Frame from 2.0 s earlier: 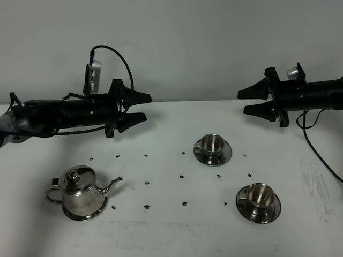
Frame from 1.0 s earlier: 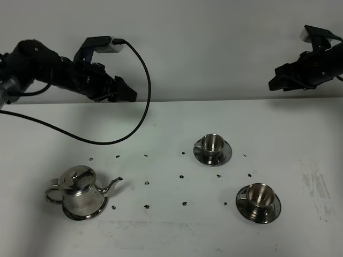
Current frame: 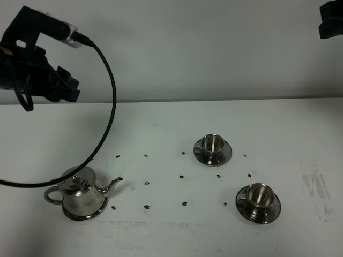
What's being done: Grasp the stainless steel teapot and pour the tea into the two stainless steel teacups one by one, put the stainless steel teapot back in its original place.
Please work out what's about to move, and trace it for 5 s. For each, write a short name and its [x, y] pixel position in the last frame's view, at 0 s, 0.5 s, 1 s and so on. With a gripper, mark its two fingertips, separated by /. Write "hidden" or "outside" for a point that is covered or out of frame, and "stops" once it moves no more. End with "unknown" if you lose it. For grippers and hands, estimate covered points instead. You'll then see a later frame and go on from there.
left gripper: [78, 84]/[77, 97] [71, 107]/[71, 124] [69, 106]/[70, 126] [68, 101]/[69, 122] [67, 99]/[69, 120] [67, 102]/[68, 123] [67, 107]/[67, 130] [70, 124]/[64, 146] [49, 145]/[38, 172] [44, 184]/[20, 206] [42, 182]/[17, 196]

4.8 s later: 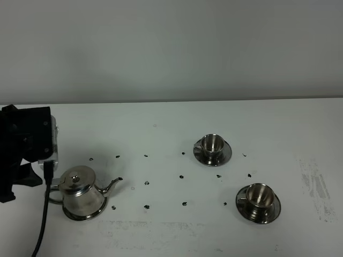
stainless steel teapot: [82, 193] [82, 193] [82, 193] [82, 193] [82, 193] [86, 193] [89, 192] [90, 186] [92, 174] [133, 151] [175, 144]
round steel teapot saucer: [85, 202] [85, 202] [85, 202] [85, 202] [85, 202] [87, 201] [90, 201] stops
left gripper: [42, 182]/[15, 199] [42, 183]/[20, 193] [51, 184]/[31, 195] [52, 190]/[35, 200] [56, 195]/[44, 203] [63, 197]/[55, 203] [68, 197]/[64, 201] [68, 191]/[65, 195] [71, 179]/[68, 183] [113, 155]/[110, 160] [157, 146]/[153, 150]

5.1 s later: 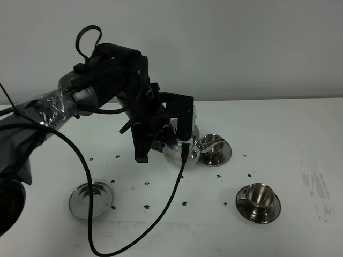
stainless steel teapot: [182, 143] [195, 150] [207, 155] [211, 159] [217, 157] [220, 154] [223, 153] [225, 151] [225, 150] [225, 149] [226, 147]
left gripper: [163, 145]/[160, 149] [177, 146]/[173, 150] [189, 147]/[186, 151] [194, 148]/[191, 152] [201, 144]/[198, 148] [206, 141]/[202, 144] [209, 139]/[206, 142] [211, 137]/[208, 140] [211, 136]/[208, 139] [212, 134]/[209, 137] [213, 132]/[210, 135]

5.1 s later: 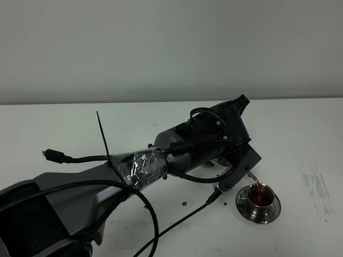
stainless steel teapot: [226, 147] [227, 145] [228, 145] [228, 148] [226, 153] [226, 155] [231, 155] [211, 170] [190, 195] stops
left gripper: [213, 132]/[210, 135] [215, 131]/[212, 134] [215, 131]/[212, 134] [215, 134]/[212, 137] [212, 138]/[209, 141] [210, 143]/[207, 147] [210, 149]/[207, 153] [189, 168]/[186, 172] [169, 197]/[166, 202] stops

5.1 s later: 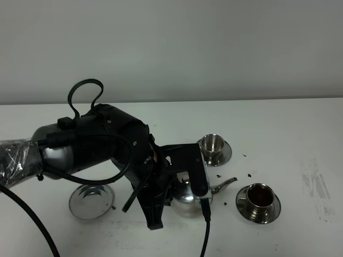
stainless steel teapot: [189, 193] [171, 129] [162, 114] [161, 121] [169, 118] [173, 117] [176, 116] [177, 115] [177, 114] [180, 112] [181, 114]
left gripper: [170, 198]/[167, 203] [152, 134]/[150, 139] [146, 117]/[143, 121] [146, 118]/[143, 122] [154, 113]/[151, 117] [159, 110]/[156, 113] [162, 107]/[159, 111] [164, 105]/[161, 108] [165, 103]/[162, 106] [169, 101]/[165, 104] [170, 102]/[167, 104]

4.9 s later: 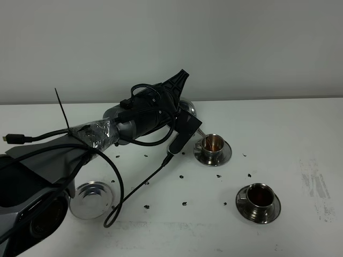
stainless steel teapot: [180, 115] [182, 110] [183, 110] [184, 108] [185, 107] [186, 105] [186, 104] [187, 105] [188, 106] [184, 106] [172, 104]
left gripper: [169, 103]/[166, 105] [172, 99]/[169, 101] [173, 98]/[169, 101] [173, 97]/[170, 100] [175, 96]/[171, 98] [176, 94]/[172, 97] [177, 93]/[174, 95] [177, 93]/[174, 96] [178, 94]/[174, 97] [172, 96]/[169, 99] [158, 100]/[155, 103]

